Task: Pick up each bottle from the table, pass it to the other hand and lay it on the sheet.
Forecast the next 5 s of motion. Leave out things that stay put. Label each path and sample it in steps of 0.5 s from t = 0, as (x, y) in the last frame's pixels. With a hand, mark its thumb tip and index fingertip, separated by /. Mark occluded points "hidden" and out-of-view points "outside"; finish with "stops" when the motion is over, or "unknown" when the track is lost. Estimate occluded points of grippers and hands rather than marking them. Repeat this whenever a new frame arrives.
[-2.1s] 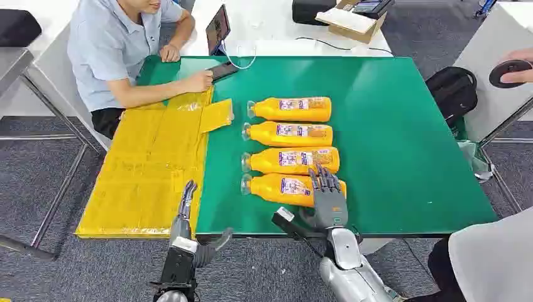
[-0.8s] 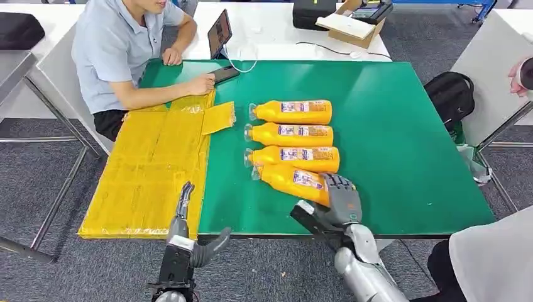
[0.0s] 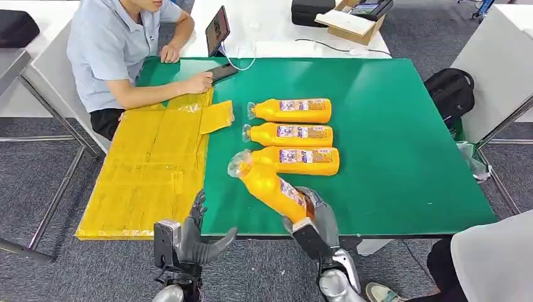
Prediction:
orange detergent bottle: (273, 189) (237, 201) (219, 205) (207, 203) (195, 196) (185, 186) (175, 176) (176, 170) (185, 181) (182, 174) (184, 176)
orange detergent bottle: (293, 160) (293, 160) (293, 160) (293, 160) (293, 160) (293, 160) (293, 160) (293, 160) (293, 160) (307, 183) (305, 183)
white and black handheld device: hidden hidden hidden hidden hidden hidden (450, 169) (518, 113) hidden (516, 58) (491, 58)
left robot hand: (235, 229)/(203, 191) (243, 228)/(208, 197) (245, 226)/(211, 198) (234, 220)/(203, 197) (218, 210)/(190, 188) (202, 201)/(180, 175) (185, 191)/(169, 161) (192, 180)/(180, 150) (171, 163)/(129, 138) (141, 173)/(70, 157) (165, 173)/(98, 150)
right robot hand: (285, 219)/(297, 189) (257, 231)/(263, 194) (245, 239)/(246, 197) (237, 248)/(238, 197) (234, 254)/(235, 200) (235, 255)/(236, 205) (237, 256)/(237, 210) (240, 253)/(242, 211) (245, 252)/(251, 208) (281, 217)/(301, 173) (308, 208)/(326, 166)
human hand (seated person's right) on the left: (210, 74)/(212, 79) (210, 74)/(212, 79) (210, 74)/(212, 79) (210, 74)/(212, 79) (210, 74)/(212, 79) (209, 74)/(211, 79) (208, 74)/(210, 79) (192, 59)/(197, 63) (259, 148)/(259, 164) (270, 174)/(271, 190) (236, 163)/(236, 183)
human hand on the right: outside outside outside outside outside outside (433, 140)/(409, 146) (505, 99)/(478, 113) outside (512, 63)/(495, 49) (484, 64)/(470, 51)

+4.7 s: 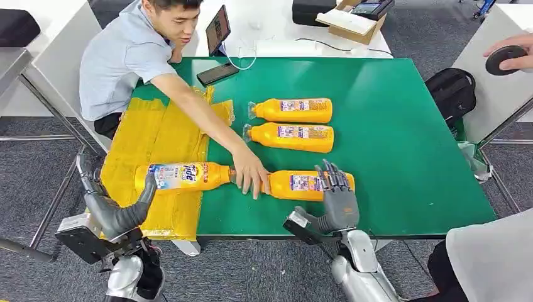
orange detergent bottle: (183, 176) (185, 175) (155, 108) (162, 102) (167, 96) stops
orange detergent bottle: (306, 185) (305, 182) (305, 179) (297, 177) (284, 174) (249, 181) (219, 193) (198, 203) (193, 198) (159, 184) (158, 182)
white and black handheld device: (506, 61) (481, 56) (456, 88) (474, 89) (502, 84) hidden hidden hidden hidden (518, 200) (460, 185)
left robot hand: (152, 173)/(82, 154) (173, 174)/(109, 148) (189, 173)/(131, 139) (196, 172)/(142, 138) (208, 181)/(161, 145) (227, 208)/(189, 173) (236, 219)/(198, 183) (235, 221)/(204, 175) (226, 214)/(194, 184) (189, 198)/(145, 187) (175, 197)/(150, 175)
right robot hand: (297, 209)/(317, 167) (315, 208)/(332, 165) (316, 199)/(333, 154) (313, 193)/(327, 158) (304, 192)/(314, 166) (273, 211)/(281, 180) (243, 227)/(251, 189) (229, 236)/(231, 195) (220, 241)/(226, 195) (224, 253)/(232, 199) (239, 261)/(240, 206)
human hand (seated person's right) on the left: (268, 174)/(268, 193) (214, 155)/(214, 176) (175, 108)/(162, 118) (187, 120)/(181, 128) (198, 130)/(197, 136) stops
human hand on the right: (501, 66)/(485, 54) (473, 63)/(461, 49) (450, 92)/(441, 79) (471, 90)/(455, 83) (501, 90)/(483, 80) outside outside outside outside (521, 188)/(496, 180) (453, 161)/(428, 163)

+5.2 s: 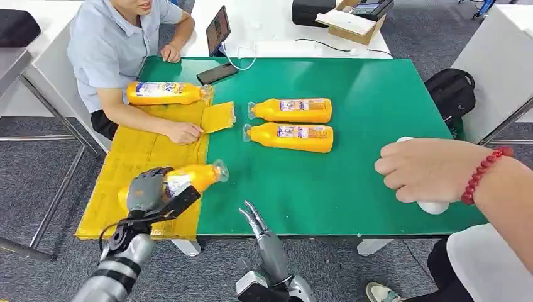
orange detergent bottle: (172, 185) (173, 177) (177, 175) (177, 171) (169, 146) (161, 121) (158, 111) stops
orange detergent bottle: (290, 137) (290, 137) (293, 146) (306, 181) (305, 179) (304, 177) (303, 173) (301, 168) (275, 168) (231, 185) (208, 194)
white and black handheld device: (421, 175) (478, 104) hidden (515, 58) (486, 76) (456, 94) (465, 89) (500, 70) hidden hidden hidden
left robot hand: (179, 200)/(171, 169) (191, 183)/(178, 153) (193, 182)/(162, 143) (154, 171)/(85, 147) (184, 181)/(122, 151) (214, 192)/(160, 154) (228, 197)/(178, 155) (231, 198)/(183, 156) (235, 208)/(197, 166) (240, 223)/(207, 186) (235, 215)/(211, 181)
right robot hand: (243, 263)/(240, 209) (240, 263)/(237, 210) (238, 263)/(249, 205) (265, 236)/(284, 190) (281, 218)/(297, 174) (297, 199)/(310, 158) (304, 188)/(317, 153) (306, 182)/(318, 156) (282, 191)/(295, 163) (244, 214)/(252, 177) (229, 222)/(228, 182)
human hand (seated person's right) on the left: (202, 128)/(200, 135) (212, 126)/(210, 136) (256, 124)/(256, 144) (262, 167)/(262, 182) (227, 140)/(227, 155) (191, 113)/(191, 128) (172, 118)/(172, 131) (163, 144)/(162, 154) (159, 153)/(158, 162) stops
human hand on the right: (408, 143)/(382, 151) (501, 90)/(441, 101) outside (513, 63)/(496, 50) (482, 83)/(468, 68) (452, 102)/(439, 86) (464, 95)/(447, 85) (505, 69)/(477, 71) (526, 91)/(510, 103) outside outside

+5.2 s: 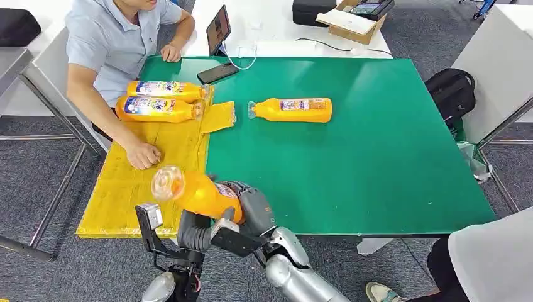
orange detergent bottle: (201, 195) (200, 193) (191, 177) (182, 164) (184, 174) (184, 174) (186, 176) (186, 176) (174, 159) (155, 133) (154, 130)
orange detergent bottle: (291, 109) (291, 109) (291, 109) (291, 109) (291, 109) (291, 109) (292, 124) (295, 161) (296, 181) (295, 178) (294, 176)
white and black handheld device: hidden hidden hidden (471, 174) (464, 136) hidden hidden hidden (447, 82) (432, 98) (432, 110)
left robot hand: (232, 210)/(212, 176) (218, 198)/(188, 182) (205, 187)/(174, 167) (196, 179)/(171, 152) (201, 181)/(195, 156) (211, 182)/(197, 148) (211, 186)/(185, 144) (188, 181)/(145, 146) (186, 177)/(135, 144) (208, 175)/(161, 137) (219, 178)/(176, 137)
right robot hand: (225, 224)/(221, 183) (211, 234)/(227, 179) (240, 232)/(257, 168) (270, 230)/(281, 159) (262, 236)/(263, 165) (265, 234)/(266, 169) (279, 225)/(284, 168) (304, 211)/(313, 164) (317, 201)/(330, 159) (313, 198)/(327, 157) (310, 193)/(323, 157)
human hand (seated person's right) on the left: (160, 152)/(159, 161) (159, 153)/(158, 162) (144, 151)/(141, 161) (128, 150)/(122, 159) (120, 148)/(114, 157) (189, 124)/(186, 134) (252, 114)/(251, 127) (234, 148)/(231, 162) (207, 153)/(202, 168) (173, 130)/(167, 144) (146, 146)/(141, 159)
human hand on the right: outside outside outside (455, 140)/(428, 146) (450, 109)/(422, 118) outside outside outside (444, 89)/(426, 78) (429, 107)/(413, 96) (429, 118)/(416, 108)

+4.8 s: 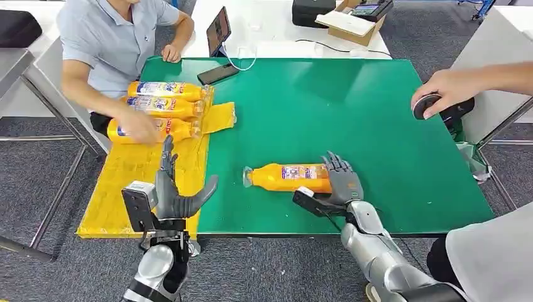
orange detergent bottle: (295, 178) (294, 173) (284, 166) (271, 149) (227, 183) (216, 197) (204, 189) (190, 178) (179, 170) (183, 176) (186, 180)
white and black handheld device: (428, 107) (438, 115) (508, 85) hidden hidden hidden hidden hidden (510, 199) (519, 174) (525, 159)
left robot hand: (216, 177)/(171, 136) (224, 179)/(184, 138) (234, 194)/(200, 149) (247, 219)/(217, 171) (247, 222)/(211, 185) (244, 217)/(224, 177) (228, 207)/(207, 169) (209, 195)/(180, 162) (194, 186)/(162, 156) (198, 185)/(182, 155) (200, 185)/(194, 154)
right robot hand: (311, 196)/(324, 156) (308, 189)/(321, 159) (294, 190)/(311, 162) (268, 193)/(296, 165) (244, 224)/(254, 184) (237, 236)/(243, 192) (235, 241)/(239, 195) (232, 245)/(234, 198) (230, 249)/(229, 201) (227, 253)/(224, 207) (225, 255)/(222, 211)
human hand (seated person's right) on the left: (160, 130)/(155, 143) (126, 170)/(120, 183) (125, 170)/(119, 183) (124, 169)/(118, 183) (124, 169)/(118, 183) (124, 169)/(118, 183) (123, 169)/(116, 183) (121, 169)/(112, 183) (119, 170)/(110, 183) (118, 173)/(109, 185) (117, 175)/(108, 187)
human hand on the right: (425, 115)/(412, 104) (435, 122)/(421, 114) (512, 73)/(484, 77) outside outside outside outside outside (508, 183)/(480, 184) (514, 156)/(488, 160) (518, 140)/(493, 146)

